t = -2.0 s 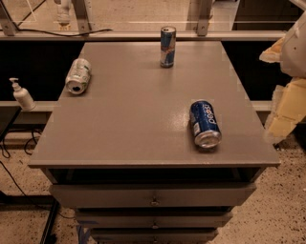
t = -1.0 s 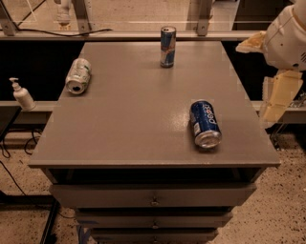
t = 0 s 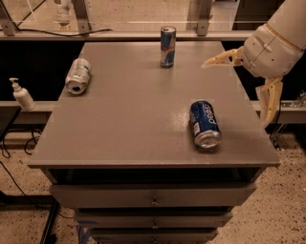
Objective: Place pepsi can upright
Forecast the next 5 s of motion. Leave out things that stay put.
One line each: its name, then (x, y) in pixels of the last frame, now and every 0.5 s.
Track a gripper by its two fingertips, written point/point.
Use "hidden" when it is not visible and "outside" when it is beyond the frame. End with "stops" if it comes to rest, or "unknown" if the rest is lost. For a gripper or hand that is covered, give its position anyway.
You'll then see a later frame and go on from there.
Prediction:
blue Pepsi can: (205, 124) (205, 124) (205, 124) (205, 124) (205, 124) (205, 124) (205, 124) (205, 124) (209, 125) (213, 126) (206, 121)
robot gripper with yellow fingers: (201, 66)/(264, 126) (193, 69)/(259, 123) (175, 79)/(252, 119) (176, 89)/(251, 116) (176, 100)/(251, 112) (176, 107)/(250, 110) (178, 110)/(249, 111) (181, 118)/(245, 117) (187, 123)/(236, 120) (194, 123)/(231, 119) (189, 119)/(222, 114)

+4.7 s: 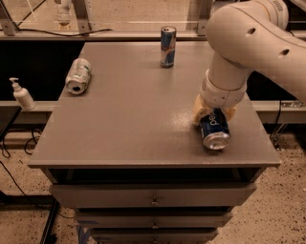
blue Pepsi can: (213, 126) (202, 118) (204, 112) (212, 107) (209, 87) (193, 77) (188, 73) (188, 71) (191, 72) (196, 80) (197, 86)
robot gripper with yellow fingers: (196, 123)/(230, 118) (185, 116)/(219, 112) (185, 109)/(216, 104) (189, 101)/(218, 95) (186, 78)/(210, 72) (174, 66)/(194, 59) (169, 62)/(188, 55) (169, 60)/(187, 53) (172, 63)/(187, 52) (180, 74)/(191, 58) (181, 81)/(192, 64)

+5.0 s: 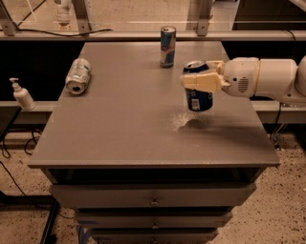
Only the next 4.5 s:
blue Pepsi can: (197, 86) (194, 87) (195, 88) (199, 93) (203, 99) (205, 103) stops
robot gripper with yellow fingers: (181, 81)/(192, 64) (178, 82)/(190, 65) (181, 85)/(192, 66) (186, 90)/(197, 71) (190, 97)/(200, 76) (193, 101)/(201, 80) (192, 103)/(198, 81) (195, 112)/(197, 81) (213, 120)/(212, 73) (228, 122)/(226, 67)

